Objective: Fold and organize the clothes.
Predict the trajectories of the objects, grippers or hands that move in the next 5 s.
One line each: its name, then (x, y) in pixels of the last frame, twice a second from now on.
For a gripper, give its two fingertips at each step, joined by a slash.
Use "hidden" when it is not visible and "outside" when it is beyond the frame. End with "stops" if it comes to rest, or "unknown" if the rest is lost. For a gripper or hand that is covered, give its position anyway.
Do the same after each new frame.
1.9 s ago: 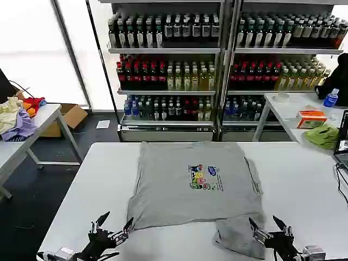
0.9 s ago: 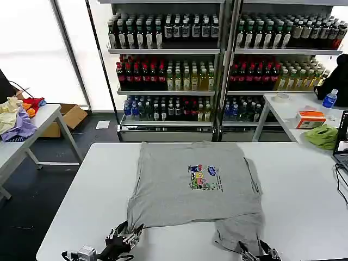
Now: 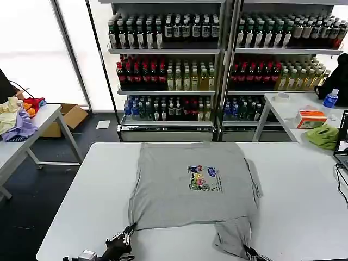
gray printed T-shirt: (196, 192) (195, 196) (193, 188) (193, 180) (194, 175) (194, 175) (194, 175) (194, 175) (193, 177) (188, 190) (184, 201)
robot's left gripper: (135, 226)/(135, 226) (131, 230)/(131, 230) (134, 212)/(134, 212) (140, 189)/(140, 189) (132, 176)/(146, 178) (125, 177)/(141, 179) (138, 192)/(138, 192) (139, 196)/(139, 196) (136, 198)/(137, 198) (129, 212)/(129, 212) (100, 228)/(120, 228)
robot's right gripper: (244, 247)/(244, 247) (241, 249)/(241, 249) (246, 208)/(246, 208) (247, 177)/(247, 177) (233, 167)/(250, 167) (237, 175)/(255, 174) (253, 191)/(253, 191) (253, 196)/(253, 196) (252, 199)/(252, 199) (254, 213)/(254, 213) (237, 231)/(258, 230)

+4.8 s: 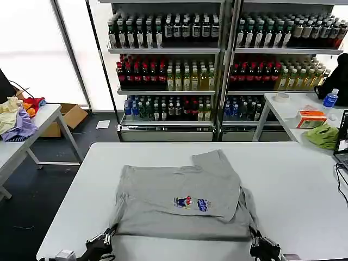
gray printed T-shirt: (185, 200) (182, 203) (179, 205) (179, 205) (179, 205) (179, 205) (179, 205) (179, 205) (178, 204) (178, 205) (177, 215)
robot's left gripper: (116, 225)/(117, 225) (90, 229)/(111, 228) (87, 206)/(107, 206) (100, 183)/(117, 185) (103, 173)/(118, 175) (113, 170)/(127, 172) (126, 173)/(126, 173) (127, 172)/(127, 172) (122, 163)/(122, 163) (116, 170)/(116, 170) (110, 190)/(110, 191)
robot's right gripper: (250, 227)/(250, 227) (239, 226)/(261, 224) (239, 194)/(258, 189) (228, 163)/(243, 158) (217, 154)/(231, 150) (212, 155)/(215, 154) (209, 160)/(209, 160) (207, 162)/(207, 162) (210, 151)/(210, 151) (215, 156)/(215, 156) (224, 186)/(224, 186)

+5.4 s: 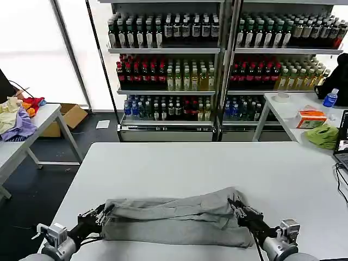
gray printed T-shirt: (178, 220) (178, 220) (178, 220) (179, 220) (180, 220) (172, 220) (139, 218) (94, 214) (113, 215) (121, 219) (123, 219)
robot's left gripper: (103, 203)/(120, 209) (84, 195)/(104, 199) (87, 208)/(109, 206) (102, 214)/(114, 213) (116, 220)/(117, 220) (116, 219)/(117, 219) (63, 207)/(64, 207) (23, 190)/(24, 190) (78, 181)/(79, 181) (134, 202)/(136, 203) (143, 212)/(163, 217)
robot's right gripper: (221, 199)/(238, 197) (244, 180)/(264, 178) (259, 182)/(280, 180) (264, 186)/(285, 185) (262, 189)/(284, 187) (260, 190)/(281, 190) (254, 189)/(275, 188) (251, 189)/(271, 188) (246, 190)/(267, 189) (238, 189)/(259, 187) (232, 186)/(253, 183)

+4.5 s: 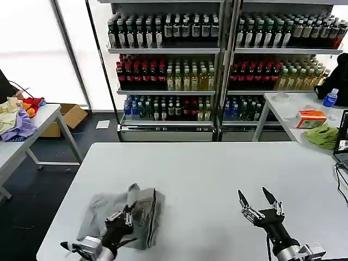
gray printed T-shirt: (121, 219) (123, 219) (124, 219) (124, 219) (124, 219) (128, 219) (118, 216) (100, 211) (90, 208) (115, 212) (139, 217)
robot's left gripper: (134, 202)/(136, 203) (143, 212)/(163, 217) (108, 188)/(129, 189) (88, 196)/(108, 194) (91, 211)/(110, 209) (109, 214)/(109, 214) (109, 215)/(109, 215) (101, 201)/(101, 201) (62, 187)/(62, 187) (93, 190)/(93, 190) (161, 216)/(175, 209)
robot's right gripper: (238, 189)/(259, 187) (232, 186)/(253, 183) (224, 183)/(245, 180) (225, 184)/(245, 181) (228, 186)/(248, 182) (229, 184)/(249, 180) (227, 183)/(248, 179) (227, 184)/(248, 180) (230, 184)/(251, 181) (232, 185)/(252, 182) (229, 195)/(249, 192)

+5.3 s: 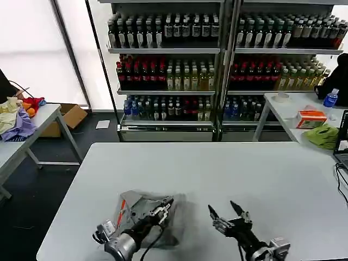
gray printed T-shirt: (148, 220) (150, 221) (155, 220) (166, 218) (184, 215) (191, 214) stops
robot's left gripper: (163, 207)/(176, 201) (127, 185)/(141, 180) (101, 182)/(117, 179) (80, 186)/(98, 181) (71, 186)/(88, 181) (68, 185)/(86, 181) (72, 187)/(91, 183) (68, 186)/(86, 181) (66, 183)/(85, 179) (67, 182)/(87, 179) (62, 185)/(84, 183)
robot's right gripper: (210, 204)/(229, 200) (178, 221)/(196, 216) (176, 222)/(176, 222) (179, 215)/(179, 215) (198, 214)/(216, 206) (217, 196)/(236, 190) (194, 200)/(212, 193) (192, 205)/(210, 201) (227, 174)/(248, 172) (263, 176)/(285, 176) (266, 182)/(288, 184)

